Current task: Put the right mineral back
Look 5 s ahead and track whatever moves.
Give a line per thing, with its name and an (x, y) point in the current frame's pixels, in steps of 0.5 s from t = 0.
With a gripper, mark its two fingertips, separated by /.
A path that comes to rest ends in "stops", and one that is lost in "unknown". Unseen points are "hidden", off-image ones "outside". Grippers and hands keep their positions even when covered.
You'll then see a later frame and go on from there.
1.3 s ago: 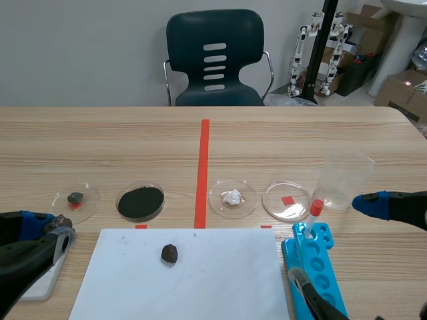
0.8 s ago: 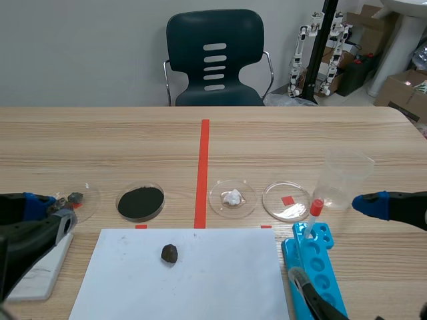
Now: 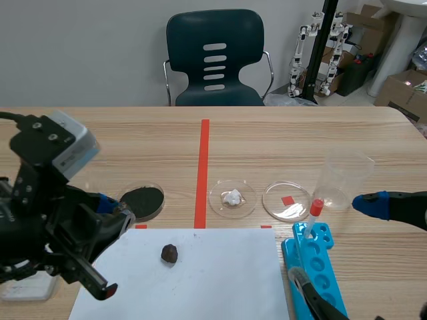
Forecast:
small dark mineral: (123, 210) hidden hidden hidden hidden hidden (233, 255) (233, 255) (233, 255) hidden hidden
robot's left gripper: (119, 211)/(125, 216) (191, 231)/(197, 235) (223, 229)/(229, 232) (224, 240)/(230, 243) (233, 248)/(239, 250) (229, 247)/(241, 252) (210, 238)/(260, 257) (204, 233)/(254, 253) (197, 201)/(250, 221) (183, 211)/(235, 233) (185, 211)/(236, 232)

